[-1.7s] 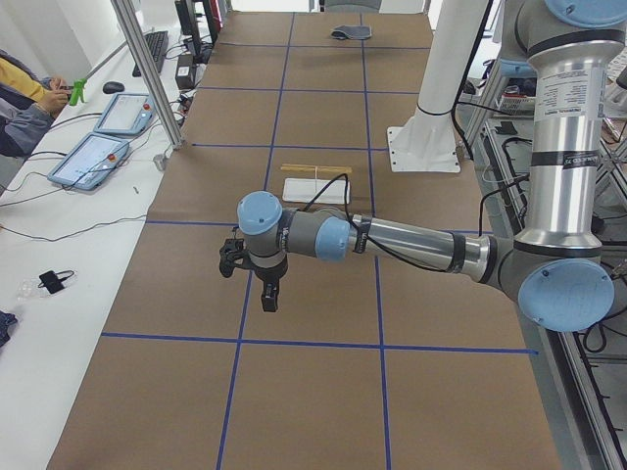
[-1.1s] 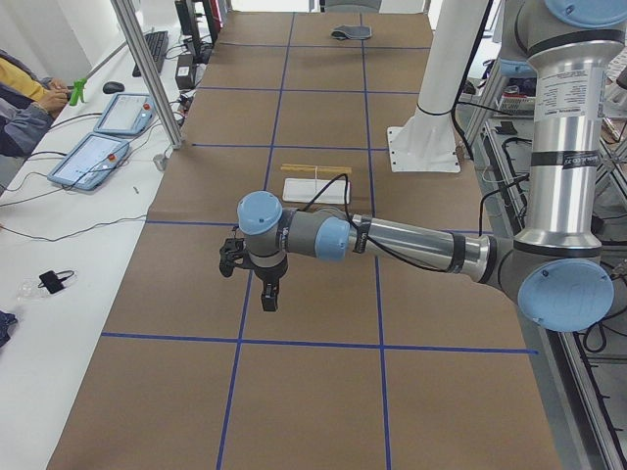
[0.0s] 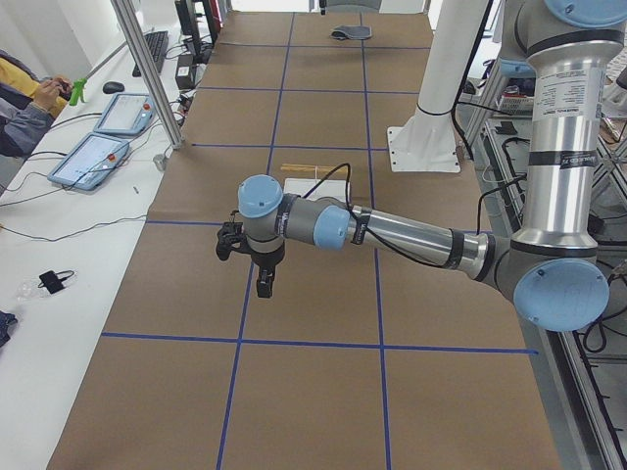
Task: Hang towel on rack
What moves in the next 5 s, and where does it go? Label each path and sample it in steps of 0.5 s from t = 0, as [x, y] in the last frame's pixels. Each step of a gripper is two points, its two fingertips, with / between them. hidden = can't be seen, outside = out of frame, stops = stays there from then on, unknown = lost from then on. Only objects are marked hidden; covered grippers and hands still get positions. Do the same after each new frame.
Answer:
dark grey towel: [352, 32] [352, 32] [352, 32] [352, 32] [352, 32] [351, 32] [349, 32] [347, 32] [333, 37] [308, 45] [284, 53]
robot's left gripper: [268, 294]/[274, 263] [268, 295]/[274, 264] [269, 296]/[275, 265] [269, 296]/[275, 265] [268, 296]/[275, 265] [268, 295]/[274, 264] [267, 294]/[274, 263] [267, 294]/[274, 263] [263, 282]/[271, 251] [238, 254]/[250, 225] [228, 209]/[233, 180]
robot's right gripper: [324, 15]/[326, 7] [324, 16]/[327, 9] [322, 16]/[324, 10] [322, 20]/[324, 14] [325, 31]/[325, 23] [335, 33]/[335, 26] [341, 32]/[341, 27] [341, 30]/[341, 30] [331, 23]/[331, 23] [302, 19]/[301, 19] [276, 38]/[276, 38]

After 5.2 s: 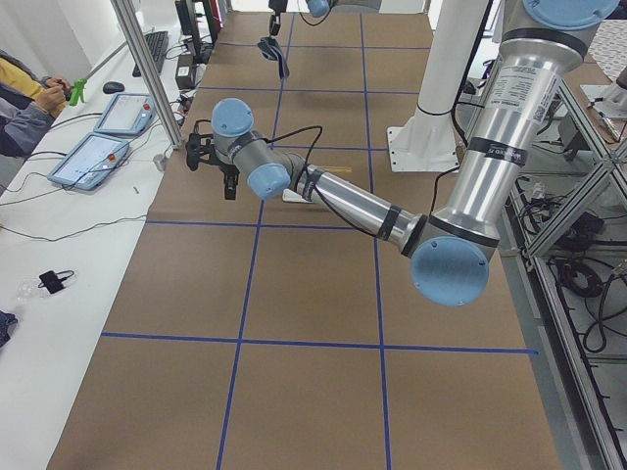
dark grey towel: [275, 56] [277, 64] [279, 73] [281, 81] [284, 90] [287, 98] stops
robot's left gripper: [230, 195]/[233, 167] [234, 164]/[235, 135] [253, 135]/[244, 107] [267, 114]/[253, 90] [275, 103]/[259, 79] [279, 94]/[262, 72] stops
robot's right gripper: [272, 44]/[272, 44] [267, 62]/[267, 62] [271, 72]/[271, 71] [272, 78]/[272, 78] [273, 81]/[272, 80] [274, 83]/[273, 83] [279, 84]/[279, 84] stops

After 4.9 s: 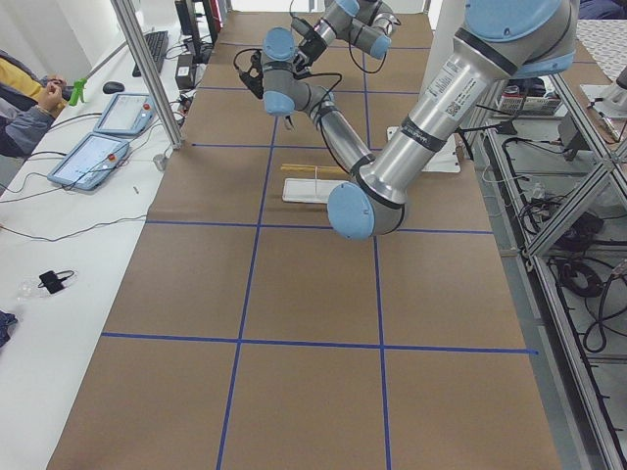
dark grey towel: [290, 101] [291, 101] [292, 101] [292, 103] [291, 107] [291, 112] [299, 119] [307, 127] [307, 134] [309, 141] [313, 148]
robot's left gripper: [278, 92]/[260, 72] [275, 90]/[262, 76] [271, 87]/[266, 81] [270, 84]/[269, 83] [270, 84]/[269, 83] [271, 86]/[271, 86] [278, 100]/[278, 99] [292, 97]/[291, 96] [293, 102]/[292, 102] [297, 107]/[297, 107] [306, 122]/[306, 121]
robot's right gripper: [280, 84]/[280, 83] [282, 85]/[282, 85] [283, 83]/[283, 82] [283, 83]/[283, 82] [283, 83]/[280, 80] [288, 81]/[277, 68] [291, 73]/[283, 61] [291, 56]/[285, 47] [292, 43]/[290, 37] [295, 30]/[297, 25] [297, 25]/[299, 20]

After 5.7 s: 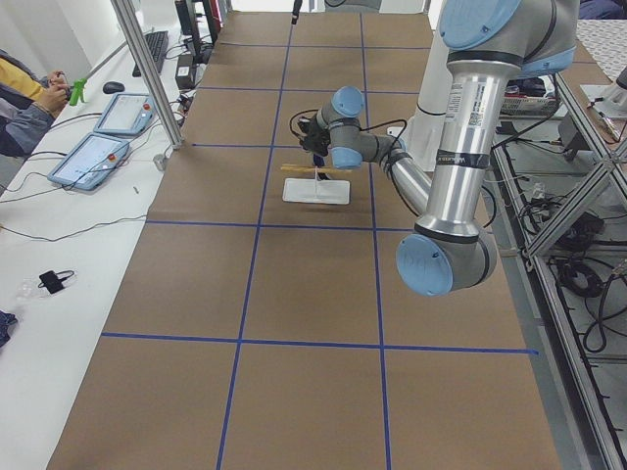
dark grey towel: [319, 160] [320, 155] [325, 150] [323, 152] [320, 155] [315, 161] [311, 168] [310, 171] [308, 174] stops
robot's left gripper: [308, 138]/[307, 137] [312, 129]/[312, 128] [320, 123]/[320, 123] [322, 135]/[322, 135] [312, 142]/[312, 142] [302, 156]/[302, 156] [300, 172]/[299, 172] [302, 183]/[302, 183] [303, 190]/[303, 190] [307, 197]/[297, 190] [309, 204]/[289, 187]

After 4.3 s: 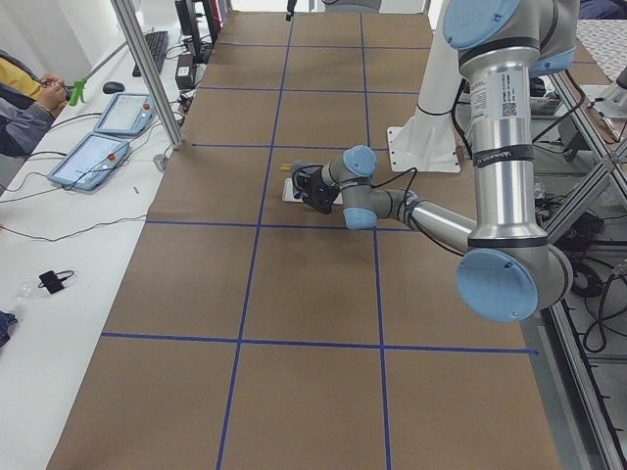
robot's left gripper: [304, 193]/[302, 192] [311, 200]/[292, 186] [299, 215]/[282, 193] [274, 262]/[270, 234] [266, 313]/[273, 283] [282, 330]/[287, 297] [293, 326]/[299, 292] [296, 314]/[299, 281] [295, 313]/[298, 280] [288, 308]/[294, 275] [287, 309]/[292, 276]
robot's right gripper: [289, 21]/[291, 16] [288, 20]/[291, 16] [287, 17]/[290, 13] [287, 12]/[288, 6] [292, 12]/[291, 3] [299, 14]/[299, 6] [303, 16]/[303, 7] [303, 15]/[302, 7] [305, 13]/[305, 5] [306, 11]/[306, 2] [310, 11]/[310, 2]

